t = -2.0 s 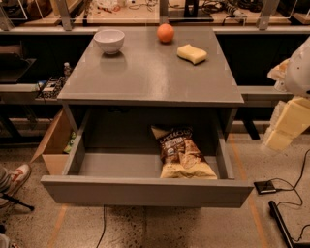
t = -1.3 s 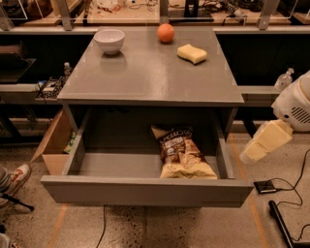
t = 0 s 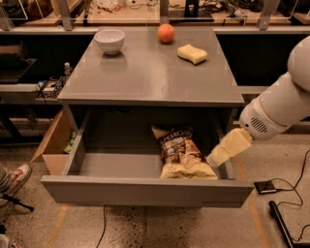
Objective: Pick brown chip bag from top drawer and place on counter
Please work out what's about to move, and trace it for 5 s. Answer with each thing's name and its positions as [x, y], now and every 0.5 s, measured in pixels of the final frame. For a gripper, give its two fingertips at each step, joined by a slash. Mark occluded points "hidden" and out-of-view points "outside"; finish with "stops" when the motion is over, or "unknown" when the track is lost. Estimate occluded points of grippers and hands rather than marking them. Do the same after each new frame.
robot gripper: [210, 164]/[209, 155] [193, 166]/[193, 157] [175, 167]/[177, 158] [171, 165]/[174, 156] [167, 163]/[171, 154] [163, 162]/[170, 153] [163, 163]/[170, 154] [163, 165]/[170, 156] [167, 164]/[172, 157] [172, 162]/[174, 157] [177, 157]/[179, 153]

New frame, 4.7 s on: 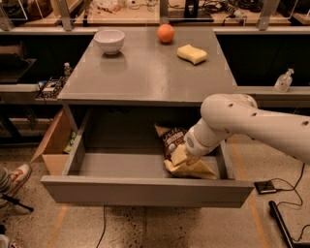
brown chip bag: [184, 153] [182, 149] [184, 147] [186, 143] [190, 141] [198, 132] [195, 120] [185, 105] [174, 94] [167, 87] [160, 83]
robot gripper: [173, 161]/[175, 157] [179, 155]/[180, 151] [185, 154]/[186, 149] [190, 151]/[191, 146] [194, 150]/[195, 145] [201, 143]/[202, 138] [199, 131]/[200, 126] [190, 115]/[191, 110] [180, 101]/[181, 96] [173, 93]/[174, 88] [167, 89]/[168, 84]

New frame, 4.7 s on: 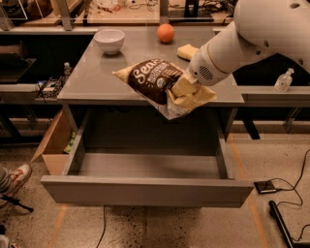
brown chip bag: [166, 87] [156, 81] [144, 75] [140, 71] [138, 69] [138, 68] [137, 68] [136, 69] [136, 70] [137, 77] [136, 79]
robot gripper: [172, 92]/[173, 88] [163, 86]/[164, 82] [152, 78]/[153, 74] [146, 74]/[147, 70] [143, 72]/[145, 68] [142, 71]/[143, 67] [140, 71]/[142, 67] [140, 71]/[141, 68] [139, 73]/[140, 69] [134, 81]/[140, 70] [128, 90]/[136, 72]

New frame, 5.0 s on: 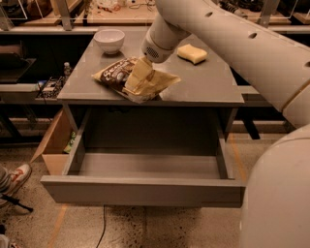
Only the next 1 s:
robot gripper: [128, 90]/[136, 72] [129, 85]/[136, 68] [133, 75]/[138, 63]

